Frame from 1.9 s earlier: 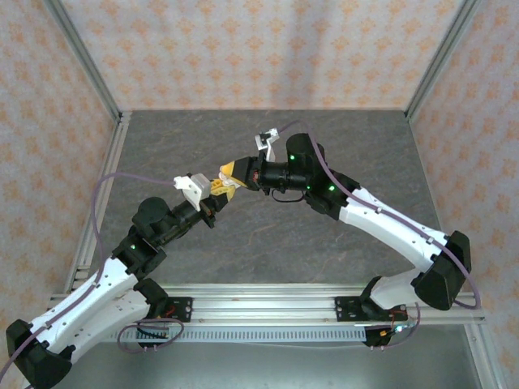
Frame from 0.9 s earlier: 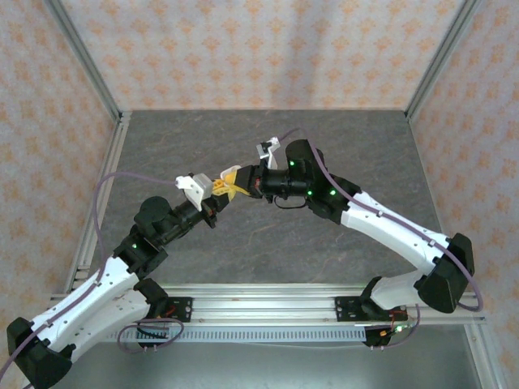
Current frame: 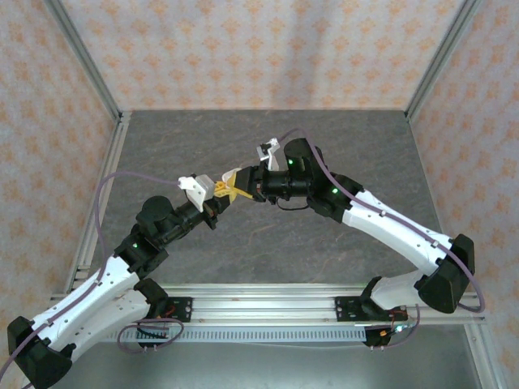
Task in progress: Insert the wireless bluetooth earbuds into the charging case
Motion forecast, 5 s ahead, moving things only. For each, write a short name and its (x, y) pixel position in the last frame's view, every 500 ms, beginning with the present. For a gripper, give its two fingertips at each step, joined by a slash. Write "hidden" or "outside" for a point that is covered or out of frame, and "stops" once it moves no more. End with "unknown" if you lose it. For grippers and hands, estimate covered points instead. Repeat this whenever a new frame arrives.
robot's right gripper: (230, 184)/(232, 187) (231, 184)/(236, 188) (233, 183)/(241, 187) (237, 180)/(246, 182) (239, 178)/(248, 177) (235, 176)/(245, 175) (232, 180)/(241, 178) (231, 180)/(238, 179) (231, 181)/(236, 180) (231, 181)/(234, 179) (230, 188)/(233, 185)

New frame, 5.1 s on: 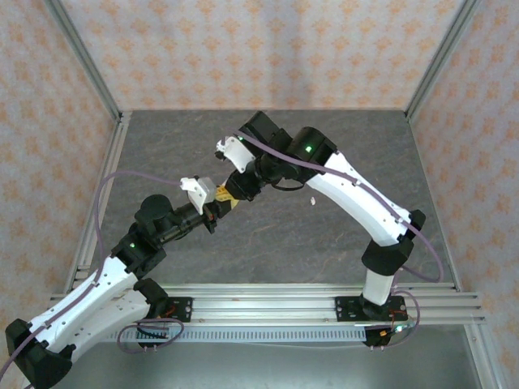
robot's right gripper: (230, 190)/(234, 186) (228, 194)/(235, 184) (228, 189)/(238, 177) (234, 200)/(239, 197) (234, 193)/(238, 191) (235, 189)/(238, 187) (235, 189)/(237, 187) (283, 157)/(289, 157) (323, 185)/(325, 186) (312, 193)/(312, 193) (305, 194)/(305, 194)

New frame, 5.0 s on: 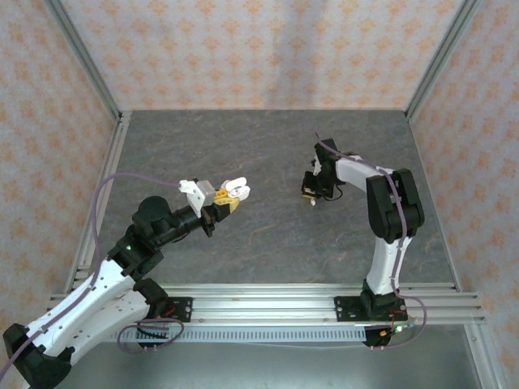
white earbud: (313, 201) (313, 201) (312, 202) (308, 207) (305, 211) (305, 211) (305, 211) (305, 211) (305, 211) (300, 206) (305, 205)
robot's right gripper: (305, 195)/(305, 195) (317, 188)/(318, 188) (315, 196)/(315, 196) (296, 210)/(296, 210) (302, 213)/(303, 213) (313, 212)/(313, 212) (309, 207)/(309, 207) (304, 202)/(305, 202) (305, 205)/(311, 208) (299, 206)/(301, 207) (309, 202)/(309, 202)

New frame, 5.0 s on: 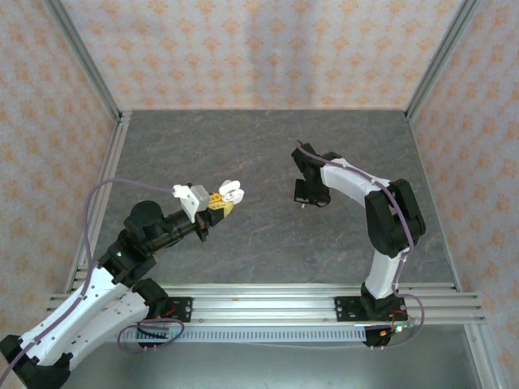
white charging case: (231, 192) (230, 192) (228, 192) (231, 192) (234, 192) (234, 192) (234, 192) (237, 188) (241, 184) (245, 180) (250, 178)
white earbud: (229, 196) (228, 196) (225, 196) (228, 196) (231, 196) (231, 196) (231, 196) (235, 192) (238, 187) (242, 182) (246, 180)
white earbud: (303, 204) (323, 219) (319, 219) (319, 219) (319, 220) (319, 220) (319, 220) (304, 199) (288, 179) (272, 158) (252, 160)
robot's left gripper: (228, 199)/(229, 201) (227, 200)/(228, 201) (225, 199)/(226, 200) (227, 199)/(228, 200) (231, 199)/(232, 200) (231, 199)/(232, 200) (231, 199)/(232, 200) (232, 198)/(233, 199) (238, 191)/(239, 192) (241, 186)/(242, 188) (247, 183)/(247, 185)
robot's right gripper: (307, 202)/(308, 202) (322, 215)/(323, 215) (310, 222)/(317, 218) (295, 207)/(304, 205) (313, 214)/(322, 215) (318, 215)/(325, 216) (317, 218)/(322, 219) (319, 212)/(321, 213) (313, 175)/(314, 175) (278, 155)/(278, 155) (253, 157)/(253, 157)

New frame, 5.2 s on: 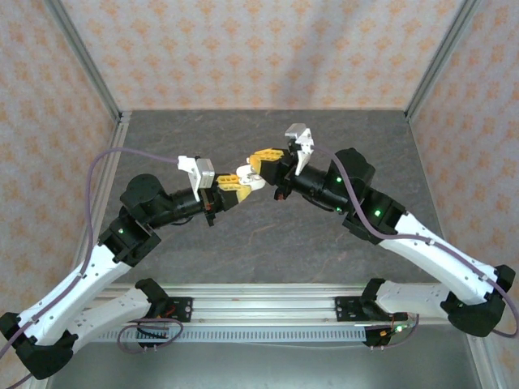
white charging case: (251, 177) (252, 176) (252, 175) (252, 174) (254, 174) (253, 175) (255, 180) (257, 181) (259, 182) (259, 183) (263, 185)
white earbud: (247, 179) (248, 177) (248, 177) (248, 177) (250, 176) (249, 177) (251, 182) (254, 183) stops
white earbud: (249, 160) (256, 165) (258, 170) (258, 173) (259, 173) (259, 174) (260, 179) (263, 180) (264, 180) stops
robot's left gripper: (247, 183)/(247, 184) (247, 181)/(248, 183) (247, 180)/(247, 181) (247, 180)/(248, 181) (249, 179)/(249, 181) (248, 181)/(249, 182) (250, 185)/(251, 187) (252, 186)/(253, 187) (253, 186)/(254, 187) (254, 186)/(254, 188) (258, 187)/(259, 189)
robot's right gripper: (255, 156)/(255, 156) (263, 158)/(263, 158) (264, 164)/(264, 164) (263, 166)/(264, 166) (259, 173)/(266, 166) (277, 152)/(288, 144) (258, 150)/(267, 152) (249, 159)/(253, 163) (264, 164)/(264, 164) (265, 156)/(270, 156) (267, 170)/(271, 170)

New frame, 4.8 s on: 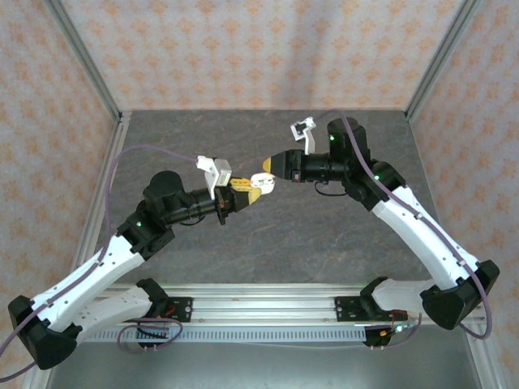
white charging case: (262, 184) (264, 186) (264, 186) (259, 194) (254, 203) (250, 208) stops
robot's left gripper: (256, 186)/(257, 188) (259, 186)/(260, 187) (260, 185)/(261, 187) (246, 177)/(247, 178) (251, 202)/(253, 202) (243, 204)/(255, 205) (189, 166)/(219, 171) (153, 180)/(183, 182) (154, 183)/(183, 181) stops
robot's right gripper: (264, 166)/(269, 167) (269, 172)/(273, 172) (272, 171)/(281, 169) (299, 170)/(315, 171) (314, 185)/(337, 188) (332, 188)/(361, 193) (364, 181)/(394, 193) (370, 193)/(398, 205) (364, 184)/(390, 196) (360, 170)/(386, 180) (357, 175)/(384, 184)

